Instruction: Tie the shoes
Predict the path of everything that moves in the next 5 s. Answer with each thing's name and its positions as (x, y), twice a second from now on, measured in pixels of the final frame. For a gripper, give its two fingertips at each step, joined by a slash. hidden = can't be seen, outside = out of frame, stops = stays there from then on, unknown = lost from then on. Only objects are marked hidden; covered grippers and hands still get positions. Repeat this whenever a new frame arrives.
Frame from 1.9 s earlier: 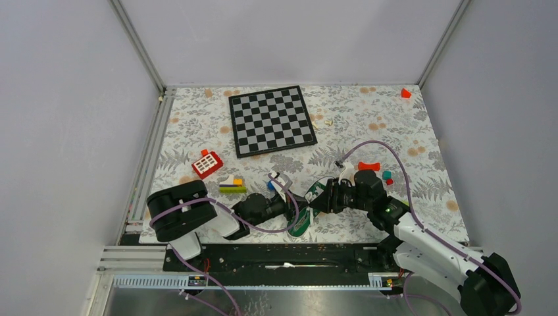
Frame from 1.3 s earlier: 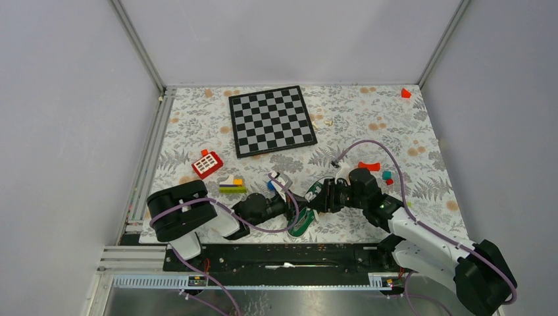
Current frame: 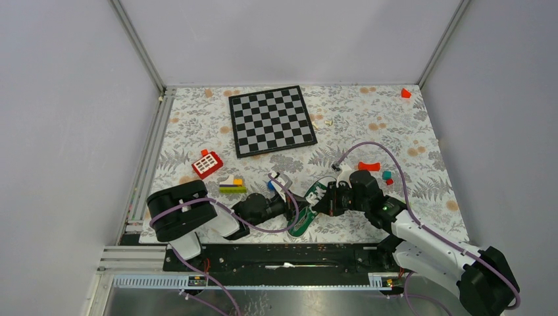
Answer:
robot's right gripper: (314, 208)/(314, 208) (315, 203)/(315, 203) (318, 202)/(318, 202) (318, 201)/(318, 201) (319, 201)/(319, 201) (320, 201)/(320, 201) (322, 201)/(322, 201) (323, 200)/(323, 200) (324, 201)/(327, 201) stops

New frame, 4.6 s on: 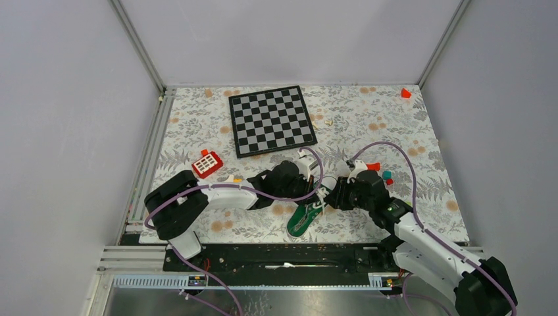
robot's right gripper: (325, 199)/(329, 198) (323, 198)/(330, 197) (323, 198)/(323, 198) (316, 202)/(316, 202) (321, 205)/(324, 205) (320, 202)/(324, 202) (319, 197)/(323, 197) (321, 196)/(324, 196) (324, 197)/(326, 197) stops

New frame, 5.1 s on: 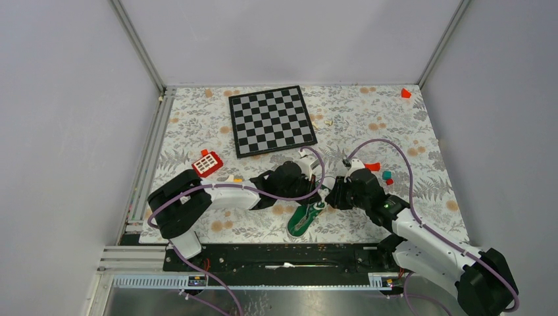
robot's right gripper: (326, 198)/(329, 198) (325, 197)/(331, 197) (327, 189)/(335, 189) (326, 186)/(333, 187) (324, 186)/(330, 188) (325, 186)/(325, 186) (324, 186)/(324, 186) (325, 186)/(325, 186) (324, 184)/(324, 184) (324, 187)/(331, 187) (318, 203)/(324, 202)

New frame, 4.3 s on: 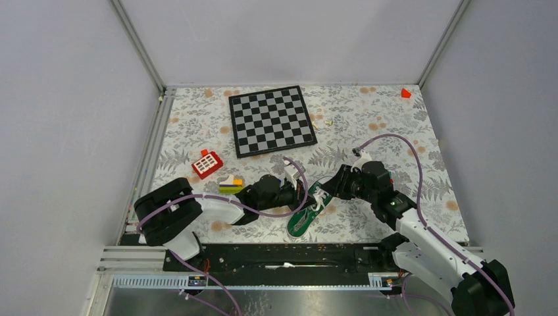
robot's right gripper: (322, 186)/(326, 186) (321, 197)/(327, 197) (317, 203)/(323, 202) (317, 200)/(317, 200) (320, 202)/(320, 202) (324, 200)/(324, 200) (325, 197)/(327, 197) (325, 195)/(331, 195) (320, 198)/(322, 198) stops

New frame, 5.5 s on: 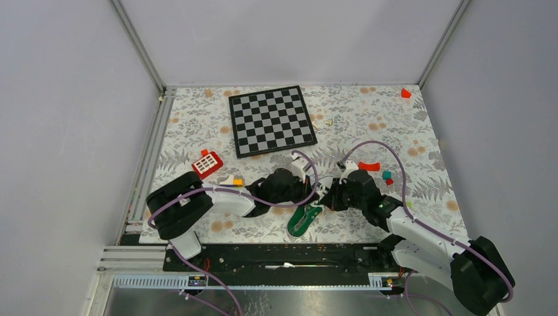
robot's left gripper: (318, 196)/(319, 196) (318, 195)/(318, 195) (318, 195)/(318, 195) (314, 197)/(315, 197) (312, 199)/(313, 199) (318, 202)/(318, 202) (312, 201)/(321, 209) (306, 194)/(318, 204) (321, 180)/(334, 190) (322, 188)/(331, 196) (327, 187)/(333, 193)

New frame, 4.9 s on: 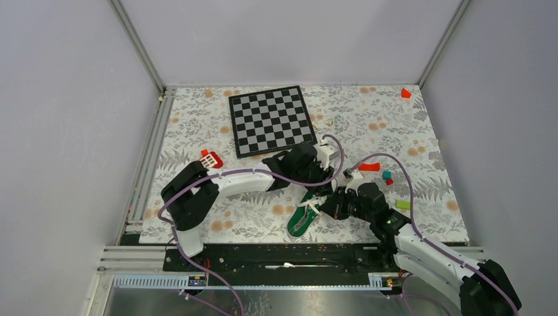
robot's left gripper: (327, 187)/(332, 193) (324, 192)/(328, 197) (327, 194)/(327, 194) (326, 189)/(326, 189) (318, 190)/(318, 190) (310, 188)/(311, 188) (305, 191)/(306, 191) (302, 191)/(302, 191) (296, 195)/(296, 195) (293, 196)/(294, 196) (290, 196)/(290, 196)

